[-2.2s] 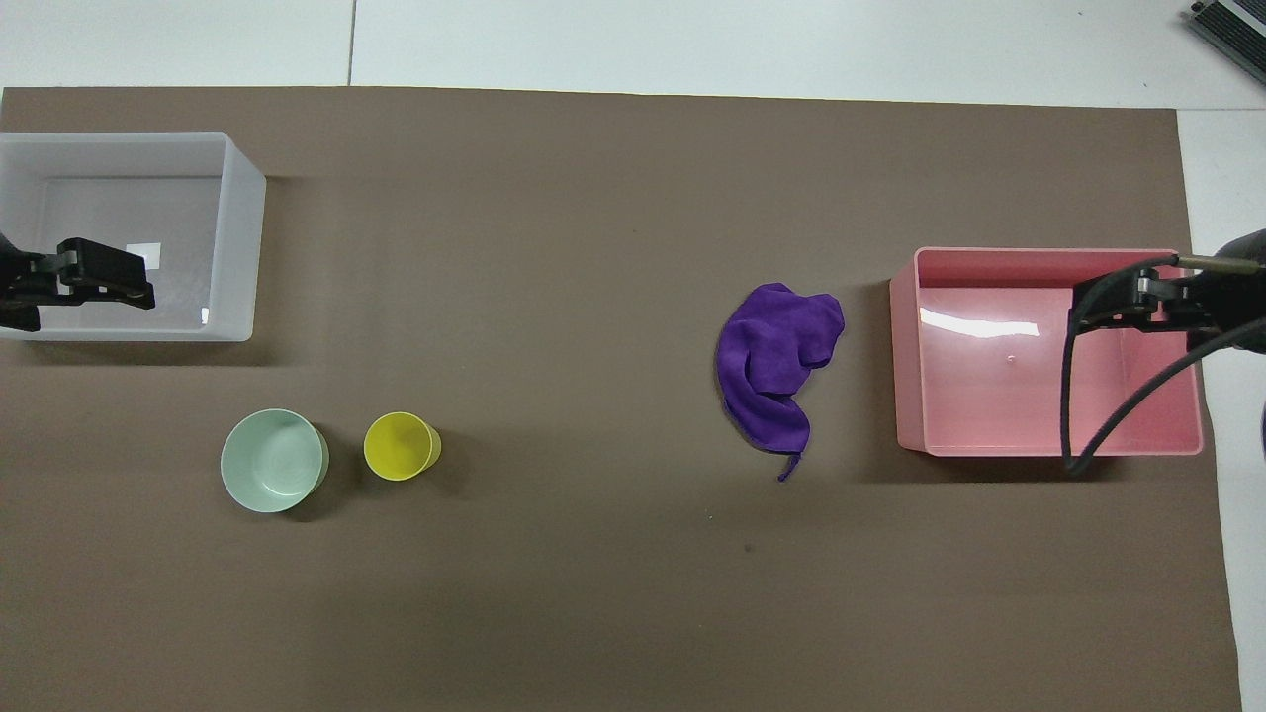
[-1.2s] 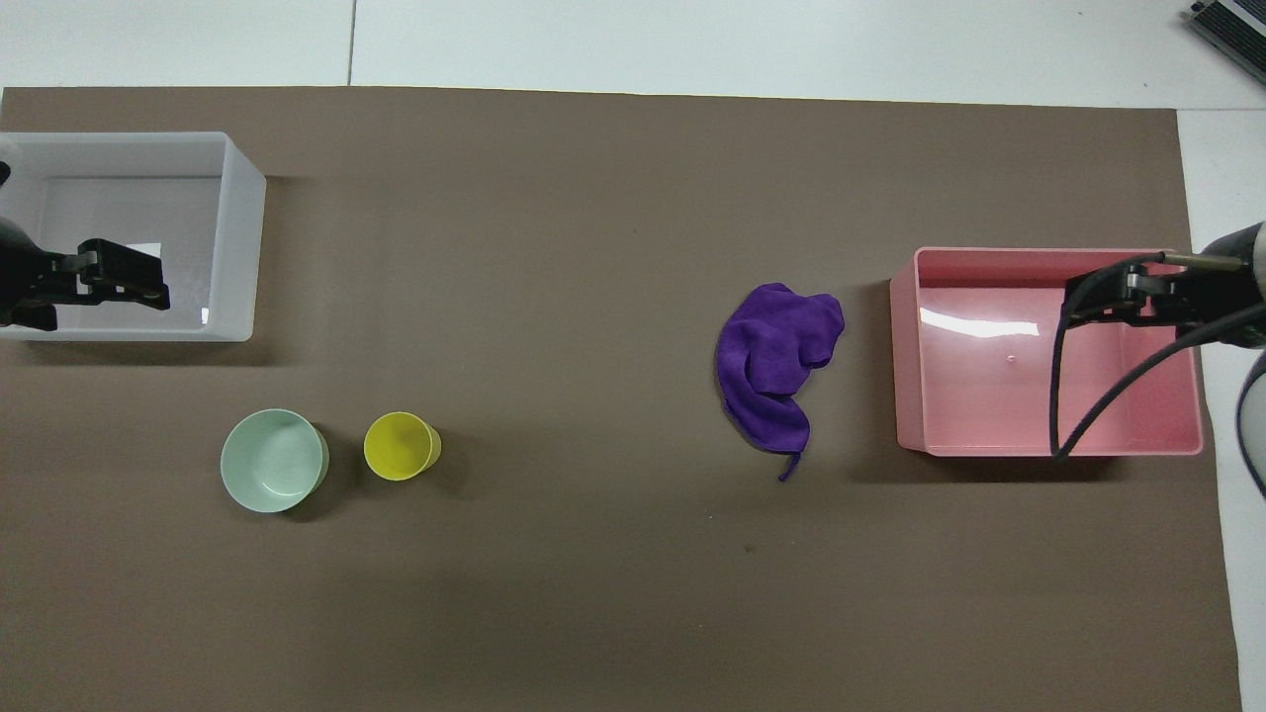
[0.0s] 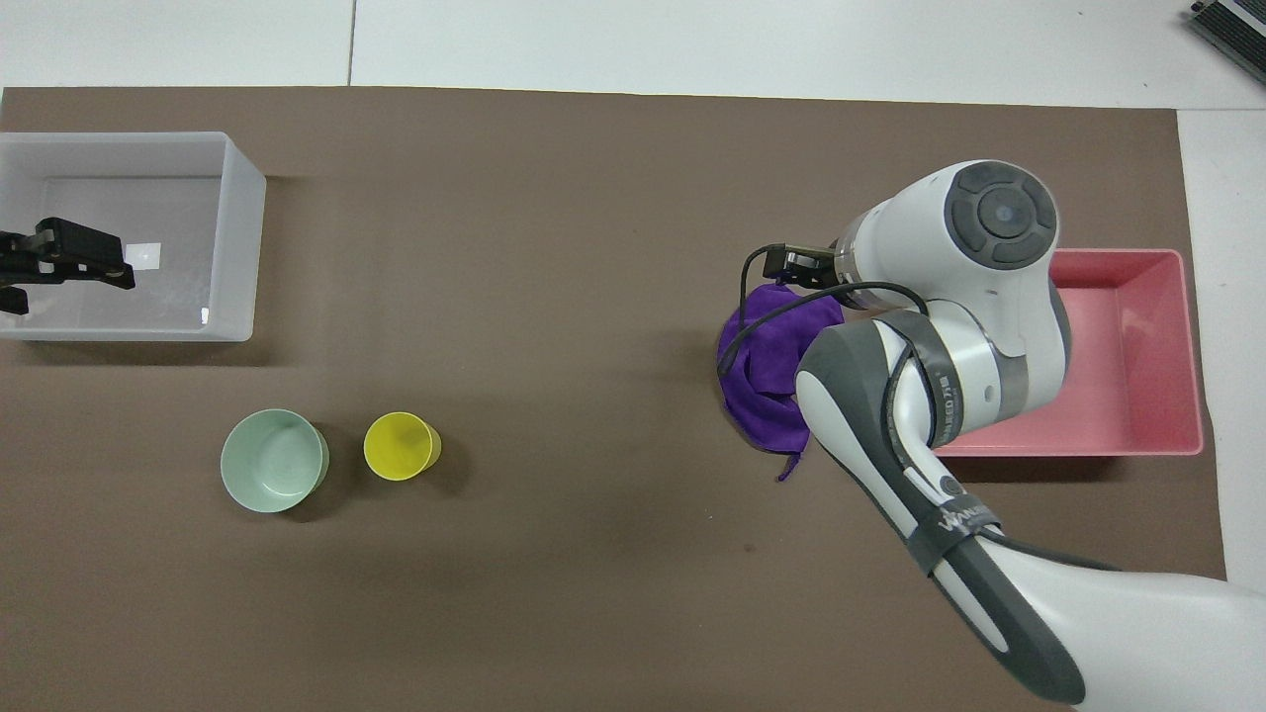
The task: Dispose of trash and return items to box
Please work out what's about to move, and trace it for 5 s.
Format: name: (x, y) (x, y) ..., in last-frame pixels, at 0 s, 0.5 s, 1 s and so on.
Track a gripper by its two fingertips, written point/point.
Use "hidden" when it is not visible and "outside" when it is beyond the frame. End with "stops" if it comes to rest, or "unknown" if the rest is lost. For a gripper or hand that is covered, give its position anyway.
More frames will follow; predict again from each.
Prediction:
purple cloth: (777, 368) (777, 368) (777, 366) (786, 359) (890, 353) (994, 355) (992, 357) (977, 358) stops
pale green bowl: (273, 461) (273, 461) (273, 461) (273, 461) (276, 467) (220, 450) (104, 330) (68, 249) (121, 240) (154, 241) (160, 243)
robot's left gripper: (121, 276)/(22, 300) (177, 361)/(88, 381) (234, 438)/(161, 448) (260, 467)/(199, 479) (248, 477)/(243, 478) (207, 465)/(206, 465) (10, 362)/(9, 363) (26, 249)/(24, 250) (96, 263)/(95, 264) (128, 234)/(88, 244) (163, 253)/(87, 264)
robot's right gripper: (859, 294)/(784, 278) (809, 328)/(741, 307) (811, 345)/(758, 331) (794, 327)/(789, 326) (915, 314)/(910, 312) (1057, 318)/(1051, 315) (1058, 317)/(1040, 307) (1110, 330)/(1025, 295) (1124, 342)/(1020, 322) (1162, 342)/(1051, 324) (1169, 342)/(1059, 325)

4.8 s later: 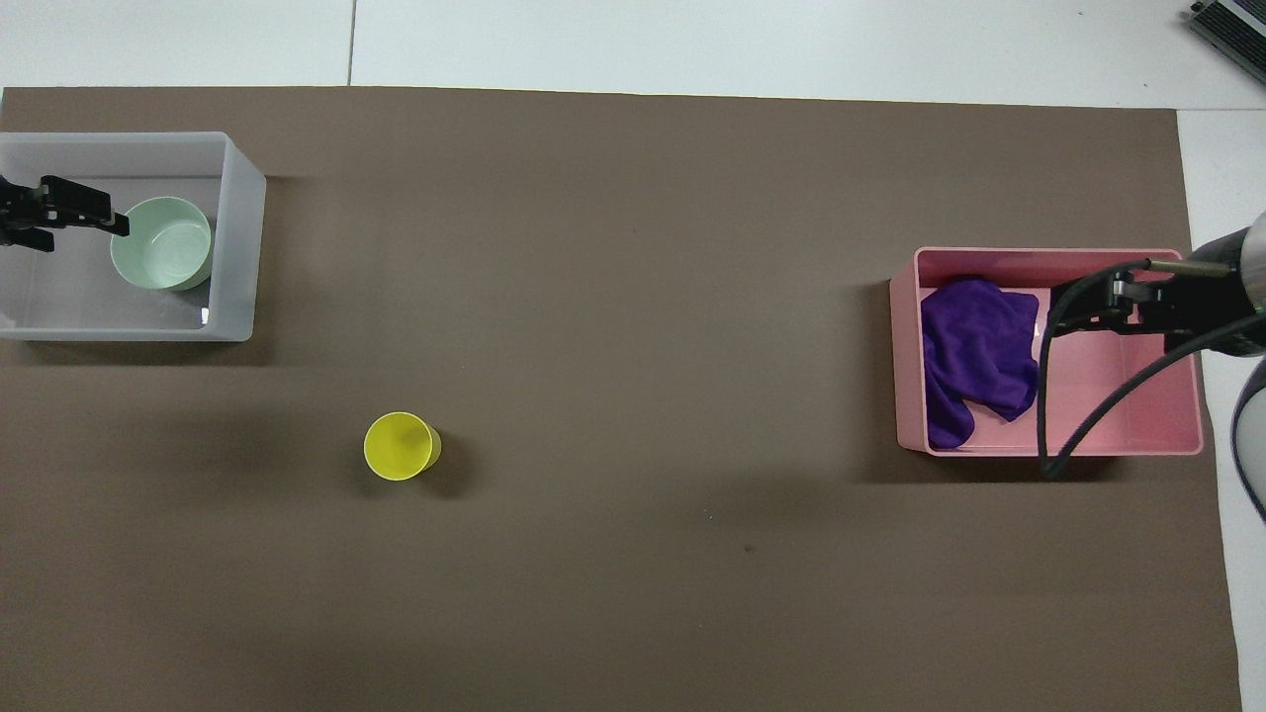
yellow cup: (402, 447) (402, 447) (402, 447) (402, 447) (381, 430) (255, 360) (77, 274) (116, 233) (155, 232) stops
robot's left gripper: (119, 225)/(48, 240) (247, 321)/(169, 323) (364, 423)/(293, 419) (406, 443)/(368, 444) (385, 441)/(383, 441) (223, 363)/(221, 363) (42, 278)/(39, 279) (103, 245)/(100, 246) (140, 242)/(135, 244) (143, 211)/(84, 232) (106, 213)/(23, 234)

